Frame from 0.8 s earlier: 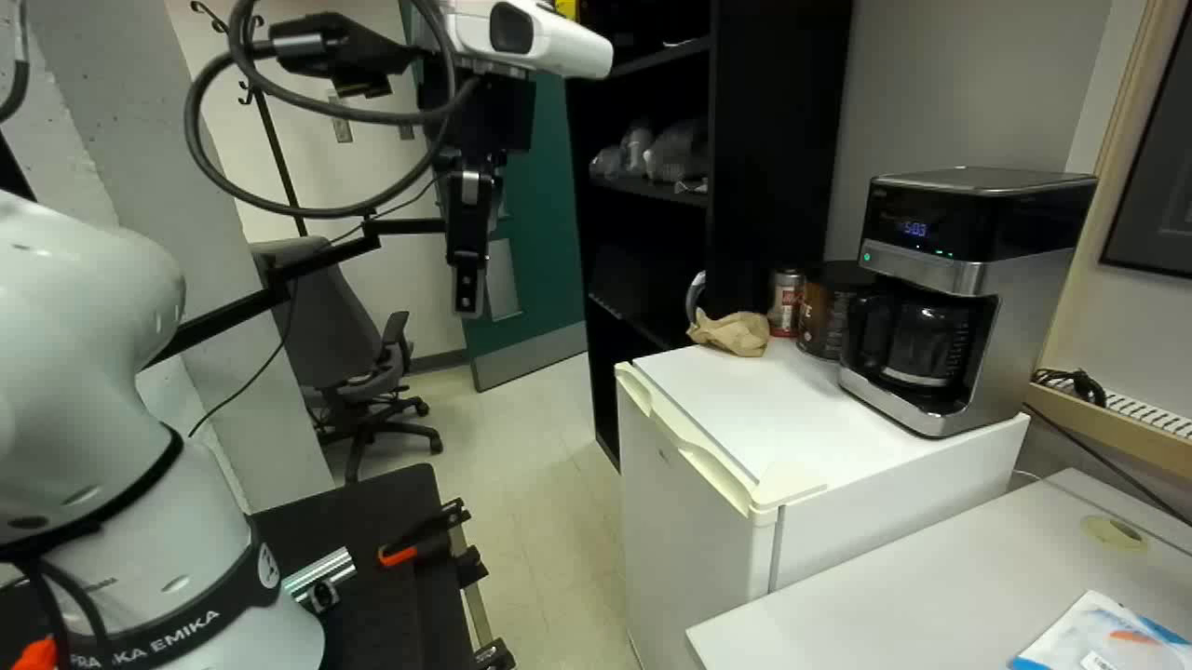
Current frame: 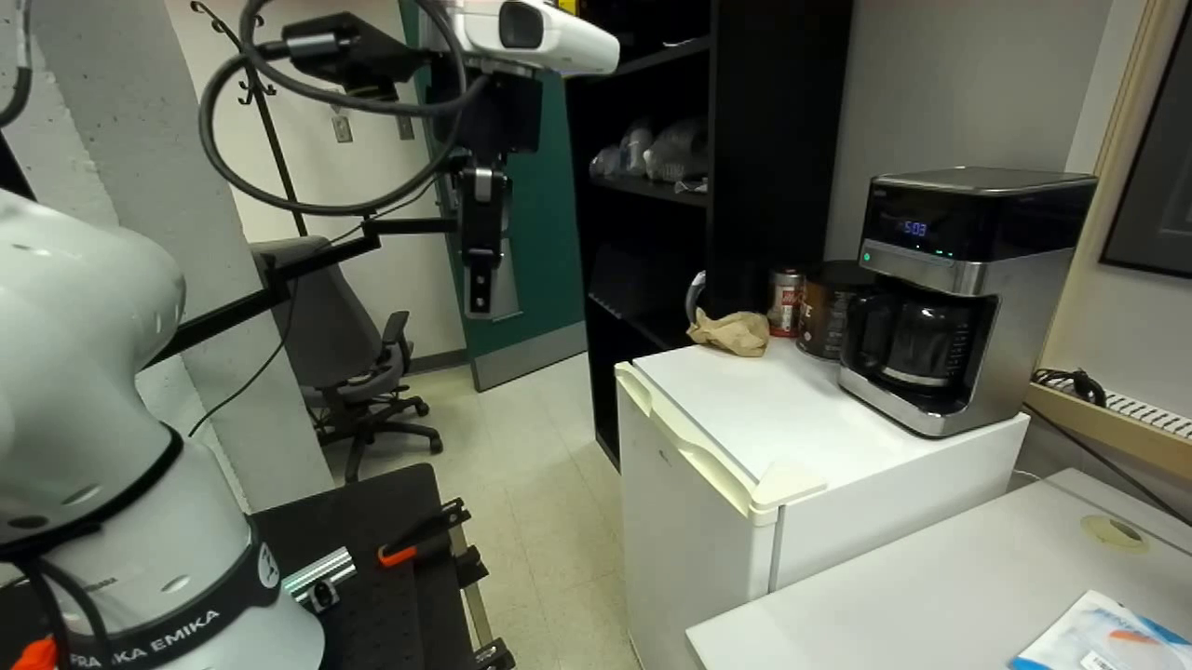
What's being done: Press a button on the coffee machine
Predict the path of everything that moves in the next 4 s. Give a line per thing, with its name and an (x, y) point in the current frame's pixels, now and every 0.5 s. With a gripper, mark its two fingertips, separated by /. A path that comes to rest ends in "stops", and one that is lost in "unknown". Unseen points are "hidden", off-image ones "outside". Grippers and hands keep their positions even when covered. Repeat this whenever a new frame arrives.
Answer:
gripper: (482, 319)/(487, 286) (601, 314)/(572, 306) (745, 295)/(711, 303) (843, 265)/(841, 265) (922, 249)/(921, 250) (932, 261)/(930, 262) stops

